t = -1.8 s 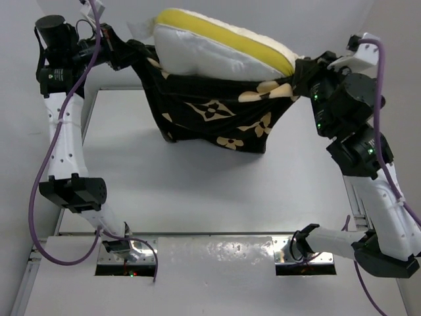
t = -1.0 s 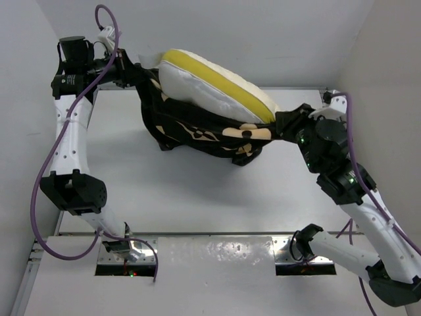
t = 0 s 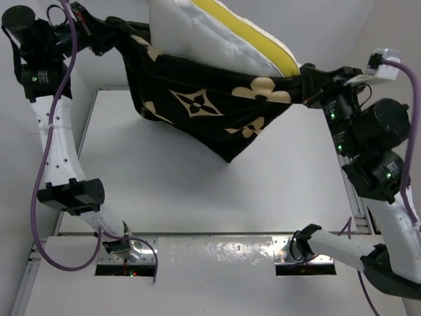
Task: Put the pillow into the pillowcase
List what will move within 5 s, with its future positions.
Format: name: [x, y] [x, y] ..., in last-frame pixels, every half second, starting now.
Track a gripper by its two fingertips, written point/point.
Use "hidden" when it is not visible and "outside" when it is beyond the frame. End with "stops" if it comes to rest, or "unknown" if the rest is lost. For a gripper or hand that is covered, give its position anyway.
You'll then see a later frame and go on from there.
white and yellow pillow: [214, 58] [211, 80] [203, 80] [201, 85] [193, 82] [177, 66] [180, 94] [163, 76] [178, 94] [164, 87] hidden
black pillowcase with beige flowers: [202, 93] [196, 117] [192, 106] [192, 102] [185, 97] [173, 75] [175, 104] [159, 89] [180, 103] [163, 92] [172, 93]
robot's left gripper: [124, 29]/[125, 29] [142, 44]/[143, 44] [123, 41]/[124, 42] [106, 19]/[107, 19] [92, 17]/[94, 17] outside [103, 34]/[104, 34] [73, 19]/[74, 20] [96, 35]/[97, 36] [77, 23]/[79, 24] [59, 6]/[60, 7]
robot's right gripper: [304, 65]/[304, 65] [279, 73]/[279, 73] [283, 72]/[283, 72] [297, 37]/[297, 37] [284, 21]/[284, 21] [298, 17]/[298, 17] [280, 62]/[281, 62] [268, 69]/[268, 69] [303, 68]/[304, 68] [298, 67]/[298, 67] [275, 13]/[275, 13]

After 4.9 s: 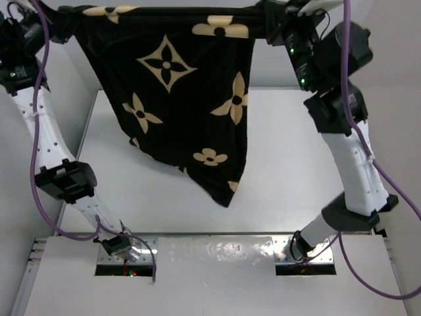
black pillowcase with beige flowers: [172, 90] [172, 110] [167, 90] [160, 69] [156, 84] [152, 83] [156, 90] [91, 97] [116, 106] [169, 138] [195, 157]
robot's left gripper: [74, 13]/[76, 13] outside [51, 17]/[53, 17] outside outside outside [49, 16]/[51, 17] outside outside [164, 77]/[166, 77] [196, 80]/[205, 85]
robot's right gripper: outside [341, 19]/[341, 19] [256, 26]/[256, 26] outside [280, 24]/[281, 24] outside [292, 39]/[292, 39] [200, 60]/[200, 59] [221, 83]/[221, 83] [279, 109]/[279, 109] [312, 140]/[312, 140]

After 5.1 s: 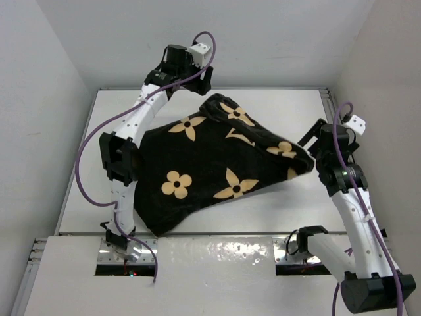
black pillowcase with beige flowers: [199, 160] [193, 161] [193, 161] [199, 156] [215, 153] [215, 154] [215, 156] [216, 157] [216, 159] [217, 159] [225, 160]
robot's left gripper: [195, 79]/[209, 87] [119, 100]/[126, 101] [117, 156]/[137, 155] [134, 144]/[136, 144] [127, 113]/[146, 116] [102, 152]/[123, 149] [129, 161]/[130, 161] [116, 168]/[121, 171] [105, 118]/[106, 118] [150, 123]/[152, 123] [143, 113]/[148, 113]
robot's right gripper: [308, 137]/[329, 150] [281, 114]/[301, 119] [212, 120]/[230, 110] [273, 98]/[273, 98] [305, 102]/[325, 111] [297, 163]/[315, 177] [304, 196]/[305, 198] [334, 179]/[336, 185] [313, 159]/[314, 160] [255, 144]/[255, 144] [268, 134]/[281, 141]

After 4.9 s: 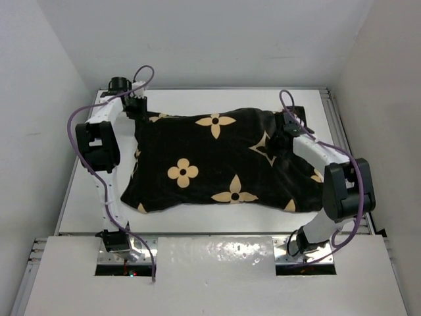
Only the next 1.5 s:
robot's left gripper: [146, 119]/[149, 120] [101, 79]/[121, 80] [64, 104]/[91, 104] [68, 113]/[94, 112]
robot's right gripper: [269, 151]/[269, 151] [308, 122]/[329, 137] [333, 149]/[355, 168] [332, 155]/[355, 174]

